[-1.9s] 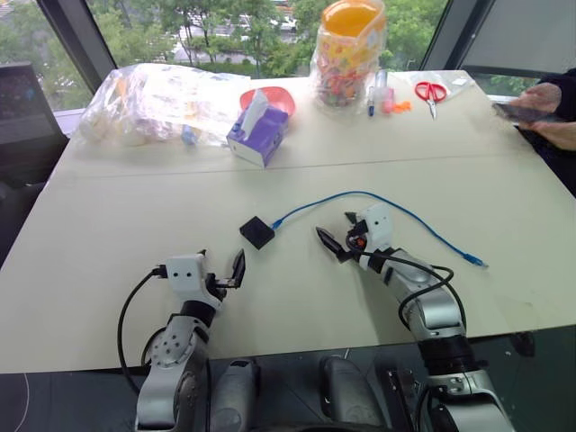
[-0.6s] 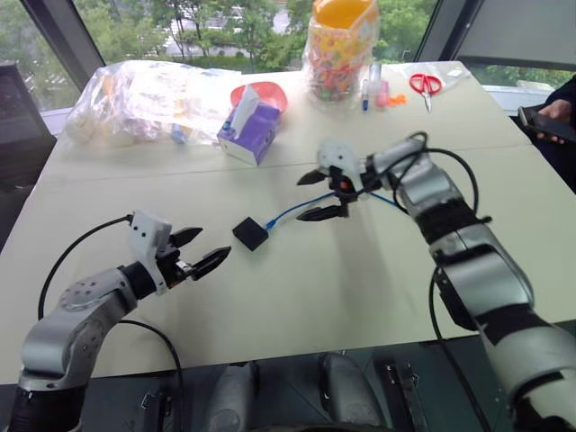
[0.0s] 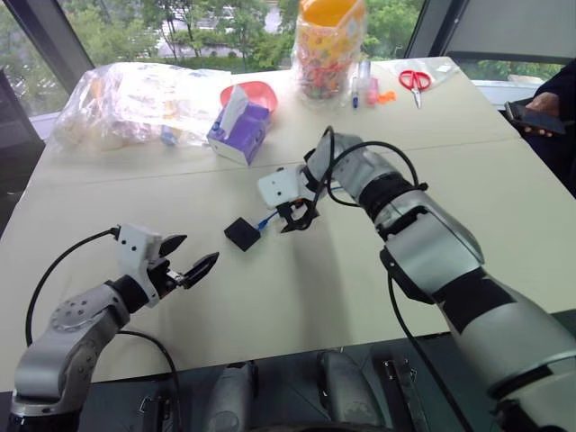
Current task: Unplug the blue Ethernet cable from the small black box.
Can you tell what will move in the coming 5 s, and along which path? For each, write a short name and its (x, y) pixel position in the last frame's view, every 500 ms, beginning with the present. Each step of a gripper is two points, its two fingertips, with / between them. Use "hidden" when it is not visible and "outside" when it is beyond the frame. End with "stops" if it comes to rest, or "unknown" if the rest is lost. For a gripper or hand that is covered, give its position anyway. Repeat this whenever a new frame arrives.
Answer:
small black box: (242, 234) (239, 234) (237, 231) (249, 184) (246, 160) (238, 161) (238, 171) (236, 178) (233, 185) (233, 192) (234, 196)
blue Ethernet cable: (363, 201) (360, 200) (360, 200) (360, 189) (356, 191) (355, 192) (354, 194) (354, 195) (354, 196) (356, 199) (356, 201)
left gripper: (187, 236)/(220, 252) (181, 236)/(215, 251) (175, 237)/(210, 251) (170, 211)/(206, 223) (217, 185)/(244, 198) (229, 171)/(257, 183) (245, 165)/(256, 179) (244, 171)/(253, 184) (243, 177)/(250, 189) (243, 184)/(249, 195) (243, 189)/(248, 201)
right gripper: (280, 232)/(269, 199) (273, 234)/(257, 208) (260, 227)/(254, 219) (270, 176)/(270, 179) (268, 148)/(270, 156) (262, 151)/(264, 159) (261, 163)/(263, 170) (261, 176)/(264, 161) (262, 189)/(265, 153) (265, 200)/(266, 157) (265, 205)/(266, 175)

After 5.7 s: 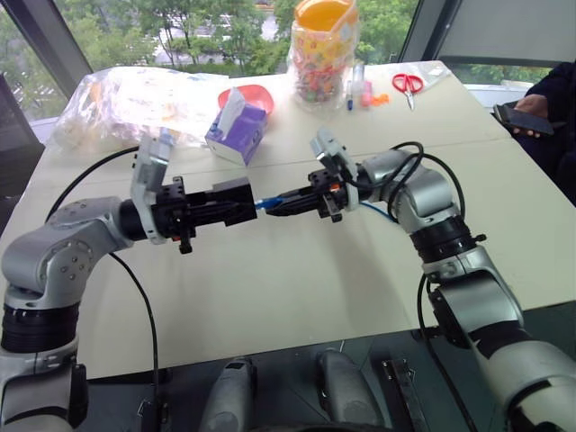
small black box: (235, 202) (235, 206) (236, 206) (239, 207) (242, 209) (242, 209) (239, 213) (238, 212) (238, 208) stops
left gripper: (243, 197)/(247, 209) (243, 203)/(247, 213) (244, 203)/(248, 213) (247, 203)/(250, 214) (249, 205)/(253, 216) (249, 205)/(253, 216) (246, 210)/(249, 220) (245, 208)/(248, 219) stops
right gripper: (265, 212)/(267, 201) (269, 214)/(266, 200) (268, 216)/(265, 201) (265, 218)/(262, 202) (264, 219)/(261, 204) (264, 214)/(262, 209) (260, 218)/(258, 212) (259, 217)/(257, 212) (261, 218)/(258, 205) (262, 220)/(260, 203) (263, 217)/(264, 206)

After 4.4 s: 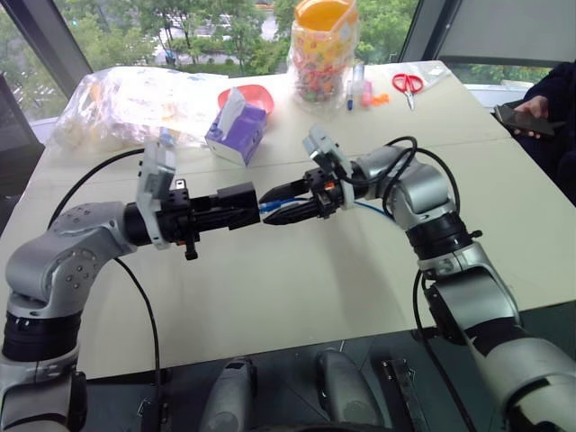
small black box: (239, 206) (238, 206) (238, 212) (238, 212) (238, 211) (238, 211) (239, 211) (233, 212) (236, 205) (250, 193) (256, 199)
blue Ethernet cable: (357, 206) (357, 207) (357, 207) (357, 207) (357, 206) (357, 206) (357, 206) (364, 205) (384, 199) (403, 193) (406, 193)
left gripper: (246, 203)/(249, 213) (245, 203)/(248, 213) (245, 208)/(248, 219) (245, 208)/(248, 219) (245, 206)/(248, 217) (246, 207)/(249, 218) (246, 207)/(249, 218) (241, 208)/(244, 219) (242, 201)/(247, 211) (253, 188)/(261, 197) (252, 197)/(266, 209)
right gripper: (262, 221)/(258, 202) (263, 216)/(265, 206) (265, 220)/(261, 204) (265, 220)/(262, 204) (263, 221)/(258, 205) (261, 219)/(258, 207) (261, 217)/(259, 210) (270, 215)/(268, 210) (292, 202)/(292, 197) (313, 183)/(315, 178) (312, 188)/(319, 179)

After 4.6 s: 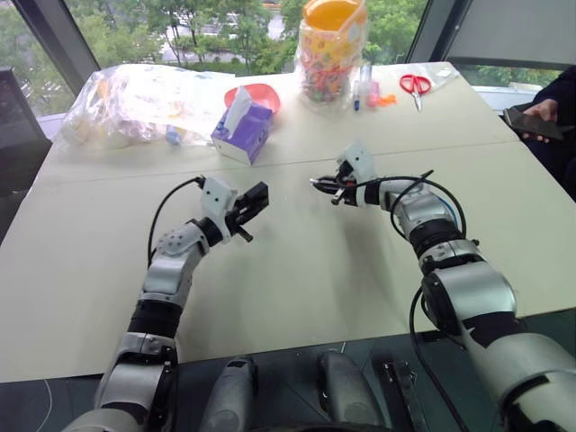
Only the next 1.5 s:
left gripper: (258, 193)/(266, 202) (251, 198)/(266, 211) (244, 204)/(266, 221) (229, 210)/(257, 229)
right gripper: (313, 185)/(315, 180) (312, 189)/(320, 179) (310, 192)/(324, 178) (309, 196)/(331, 175)

